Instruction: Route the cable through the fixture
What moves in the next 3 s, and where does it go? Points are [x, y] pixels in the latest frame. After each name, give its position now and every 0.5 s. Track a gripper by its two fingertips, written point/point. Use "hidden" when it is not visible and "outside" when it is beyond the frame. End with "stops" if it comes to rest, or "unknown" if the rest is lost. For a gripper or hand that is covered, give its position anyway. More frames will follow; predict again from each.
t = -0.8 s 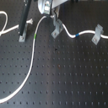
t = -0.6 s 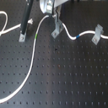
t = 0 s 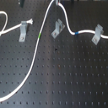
robot gripper: [57, 5]/[58, 5] [57, 8]/[59, 8] [57, 11]/[58, 11] [56, 14]/[58, 14] [55, 17]/[57, 17] [54, 19]/[56, 19] [56, 21]/[58, 21]

